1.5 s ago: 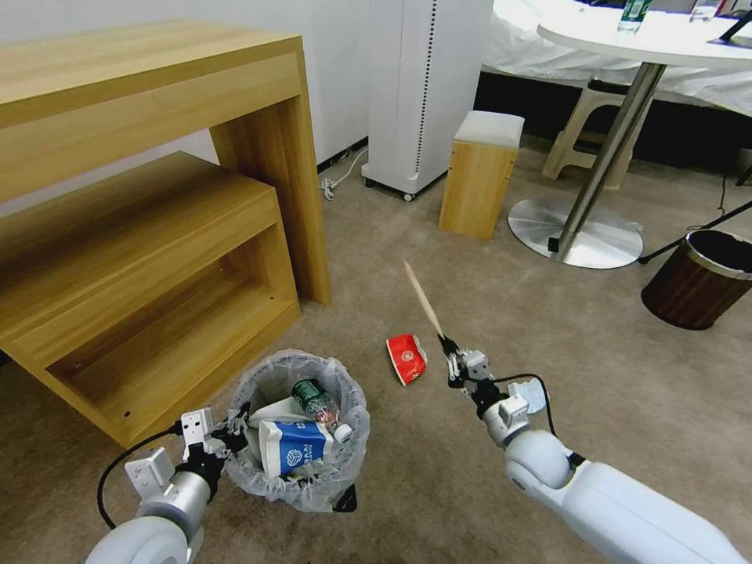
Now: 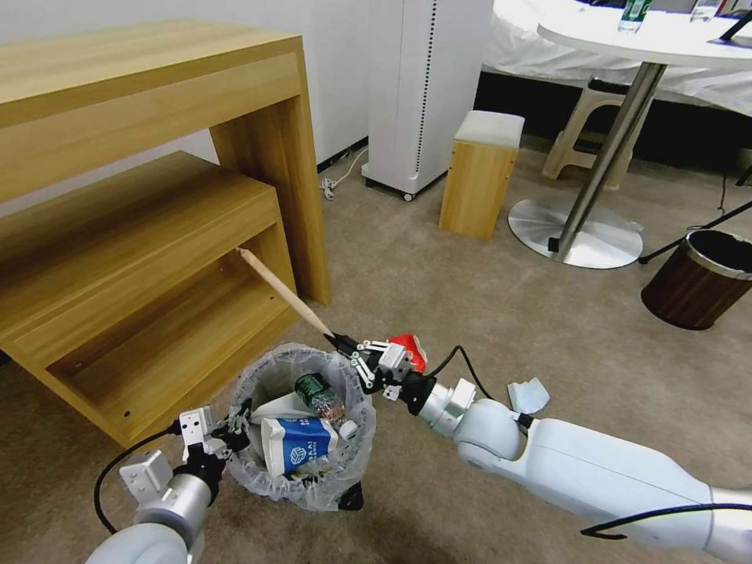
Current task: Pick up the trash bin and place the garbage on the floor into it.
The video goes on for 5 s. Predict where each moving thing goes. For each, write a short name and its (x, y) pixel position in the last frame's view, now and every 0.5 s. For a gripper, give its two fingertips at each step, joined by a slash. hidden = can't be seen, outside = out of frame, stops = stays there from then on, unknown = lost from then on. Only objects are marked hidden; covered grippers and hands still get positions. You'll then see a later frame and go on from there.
wooden stick: (288, 296) (283, 321) (282, 334) (274, 363) (268, 387) (265, 396) (267, 401) (274, 404) stops
robot's right gripper: (328, 336)/(328, 337) (318, 361)/(318, 362) (323, 366)/(323, 366) (333, 369)/(324, 386) (341, 361)/(322, 393) (349, 344)/(322, 386) (416, 296)/(375, 320) (500, 295)/(455, 306) (529, 296)/(481, 307) (524, 295)/(476, 307) (541, 297)/(491, 309)

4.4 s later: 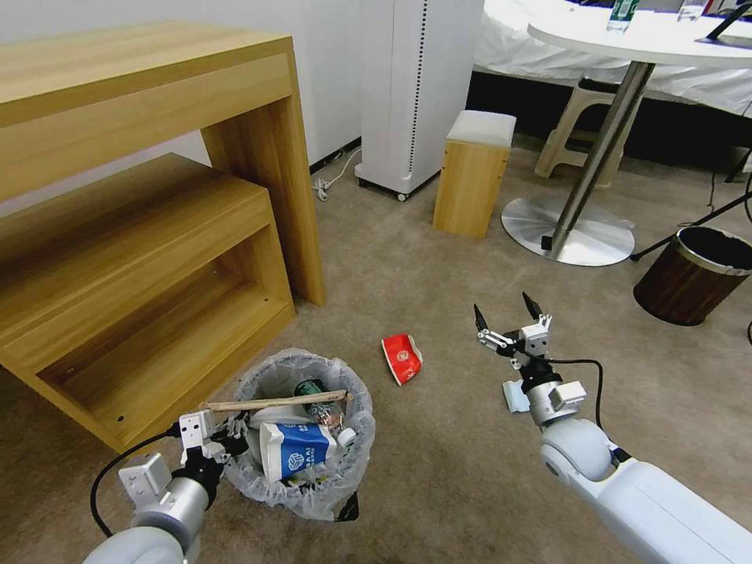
wooden stick: (275, 402) (274, 403) (274, 404) (273, 402) (265, 403) (260, 403) (261, 404) (262, 404) stops
crushed red paper cup: (402, 358) (402, 358) (399, 363) (401, 397) (401, 400) (401, 402) (401, 402) (401, 402) (400, 402) (402, 402) (412, 389)
light blue face mask: (523, 395) (523, 395) (523, 399) (533, 438) (535, 442) stops
robot's left gripper: (251, 409)/(251, 408) (249, 410)/(249, 410) (249, 411)/(249, 411) (248, 410)/(248, 410) (237, 409)/(237, 408) (235, 410)/(235, 410) (238, 413)/(238, 412) stops
robot's right gripper: (525, 295)/(476, 307) (538, 296)/(489, 308) (537, 300)/(489, 312) (531, 300)/(484, 314) (520, 302)/(474, 318) (482, 329)/(444, 350) (454, 362)/(422, 376) (443, 383)/(413, 400) (413, 388)/(390, 403) (417, 391)/(410, 396) (427, 389)/(427, 389)

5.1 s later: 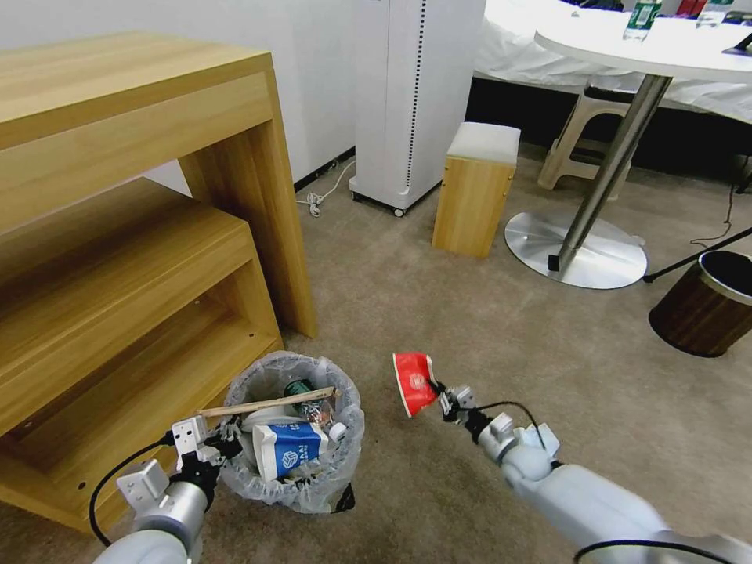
crushed red paper cup: (415, 382) (359, 330) (305, 351) (289, 381) (300, 390) (305, 392) (306, 392) (305, 395) (302, 398) (303, 400) (307, 404)
robot's right gripper: (429, 381)/(429, 381) (387, 303)/(386, 303) (327, 350)/(326, 350) (312, 375)/(312, 375) (325, 382)/(325, 382) (332, 373)/(324, 385) (339, 363)/(315, 398) (329, 349)/(298, 397) (370, 292)/(331, 327) (536, 277)/(486, 282) (591, 320)/(538, 321)

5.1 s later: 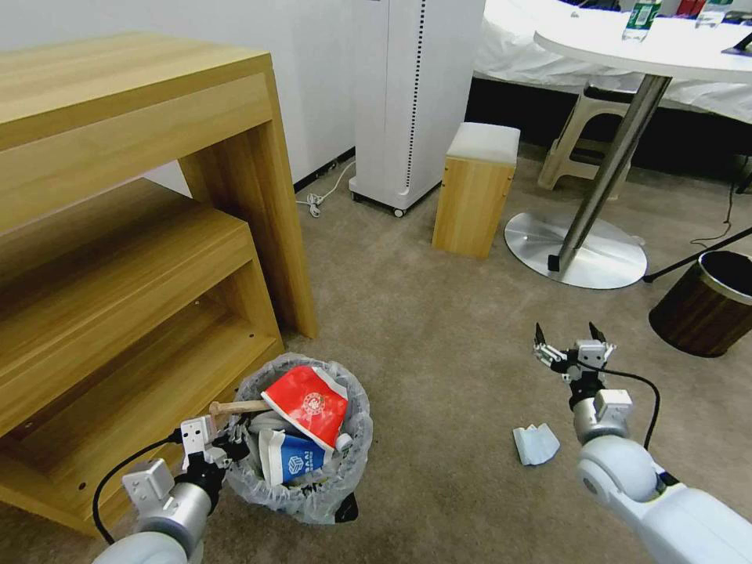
light blue face mask: (536, 444) (536, 444) (536, 444) (536, 444) (536, 444) (534, 444) (530, 443) (506, 432) (454, 400) (401, 369) (342, 372)
robot's right gripper: (591, 329)/(538, 329) (567, 349)/(521, 360) (564, 367)/(524, 392) (579, 423)/(542, 446) (588, 425)/(551, 444) (567, 426)/(533, 445) (541, 433)/(522, 446) (531, 438)/(529, 440) (508, 400)/(507, 400) (433, 324)/(433, 324) (342, 371)/(342, 371)

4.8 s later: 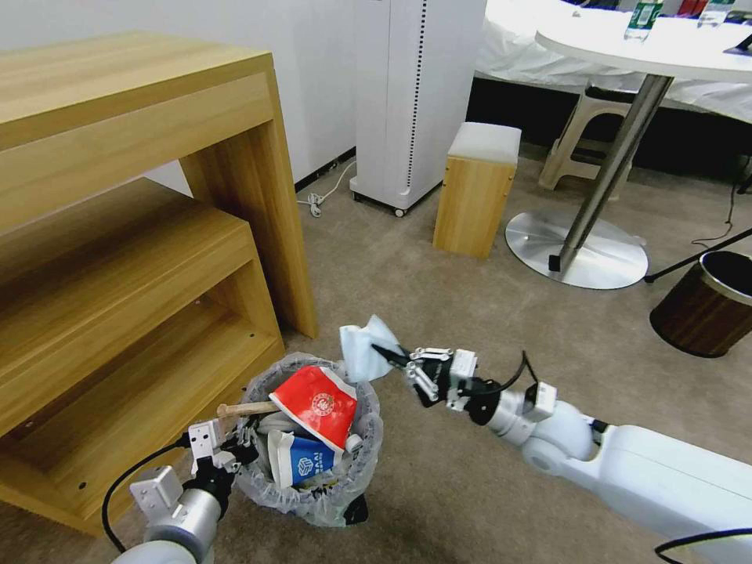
trash bin with plastic liner: (310, 439) (305, 435) (303, 439) (303, 444) (303, 449) (300, 454) (293, 452) (287, 450) (282, 446) (280, 437) (275, 441)
wooden stick: (284, 407) (278, 404) (276, 406) (277, 409) (278, 414) (277, 420) (270, 421) (264, 422) (258, 421) (253, 412) (248, 414)
crushed red paper cup: (316, 405) (311, 403) (310, 404) (311, 408) (311, 413) (308, 419) (299, 417) (290, 415) (282, 411) (275, 401) (272, 404)
light blue face mask: (369, 350) (323, 399) (322, 419) (323, 426) (323, 432) (319, 440) (310, 437) (300, 434) (292, 426) (290, 408) (289, 414)
robot's left gripper: (258, 414)/(259, 414) (254, 412)/(255, 412) (252, 414)/(252, 414) (254, 417)/(254, 417) (253, 424)/(254, 424) (251, 427)/(252, 427) (249, 435)/(250, 435) (240, 441)/(240, 441) (233, 437)/(233, 437) (220, 427)/(233, 423) (206, 439)/(245, 426)
robot's right gripper: (377, 346)/(377, 347) (321, 394)/(320, 395) (322, 420)/(322, 421) (326, 394)/(316, 415) (334, 371)/(311, 422) (346, 344)/(317, 395) (407, 267)/(369, 304) (462, 236)/(419, 265) (488, 235)/(442, 262) (511, 242)/(462, 266) (512, 235)/(461, 261)

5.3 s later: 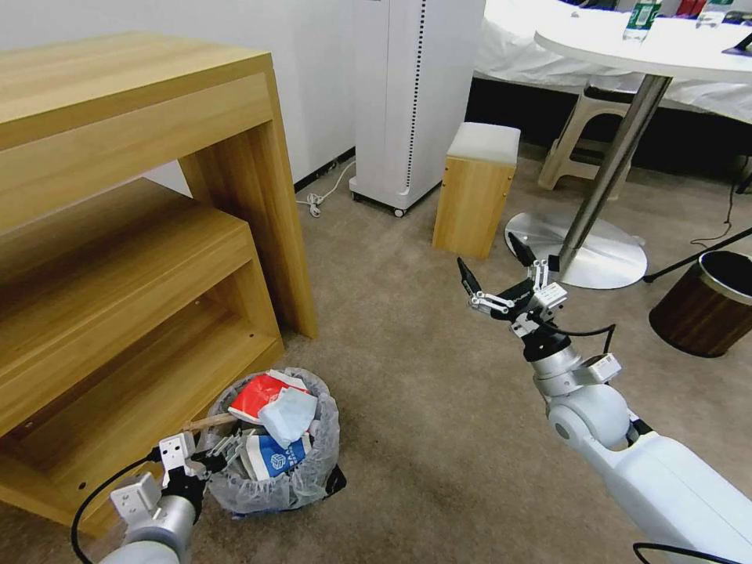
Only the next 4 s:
robot's left gripper: (201, 439)/(243, 425) (179, 430)/(228, 414) (162, 419)/(219, 404) (156, 408)/(223, 399) (161, 389)/(225, 383) (174, 380)/(231, 375) (175, 382)/(232, 378) (182, 376)/(238, 375) (184, 374)/(240, 373)
robot's right gripper: (511, 237)/(460, 262) (508, 235)/(457, 258) (586, 225)/(528, 230) (661, 232)/(593, 226) (696, 272)/(628, 260) (650, 298)/(591, 288) (589, 299)/(539, 297) (582, 291)/(531, 289) (572, 305)/(521, 300)

